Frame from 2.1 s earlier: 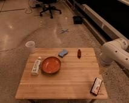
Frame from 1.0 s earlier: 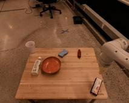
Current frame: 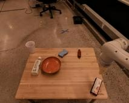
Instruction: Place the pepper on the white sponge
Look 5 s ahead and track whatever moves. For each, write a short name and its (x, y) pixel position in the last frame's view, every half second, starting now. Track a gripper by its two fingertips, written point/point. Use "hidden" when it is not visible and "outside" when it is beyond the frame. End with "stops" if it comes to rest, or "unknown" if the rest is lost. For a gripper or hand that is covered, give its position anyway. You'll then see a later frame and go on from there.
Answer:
robot's right gripper: (99, 73)/(96, 61) (99, 72)/(96, 60) (99, 71)/(96, 59) (100, 71)/(97, 59) (100, 70)/(97, 59) (100, 69)/(97, 58) (99, 68)/(96, 57) (99, 68)/(96, 57) (99, 67)/(96, 56) (98, 66)/(96, 56) (98, 66)/(95, 55)

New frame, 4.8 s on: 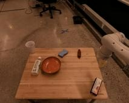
robot's right gripper: (98, 66)/(96, 55) (98, 66)/(96, 55) (98, 65)/(95, 55) (98, 64)/(95, 54) (97, 63)/(95, 53) (96, 63)/(94, 53) (96, 62)/(94, 52) (95, 61)/(93, 51) (94, 58)/(92, 49) stops

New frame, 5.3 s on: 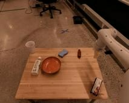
robot's right gripper: (93, 58)/(92, 49) (93, 57)/(92, 48) (93, 57)/(92, 48) (93, 56)/(92, 47) (93, 56)/(92, 47) (92, 56)/(91, 47) (92, 56)/(91, 47) (91, 56)/(90, 47) (91, 56)/(90, 48) (90, 56)/(90, 48) (90, 57)/(89, 48)

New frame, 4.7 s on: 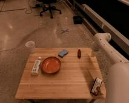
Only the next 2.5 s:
robot's right gripper: (90, 57)/(90, 48) (90, 57)/(89, 49) (89, 57)/(89, 49) (89, 58)/(88, 49) stops

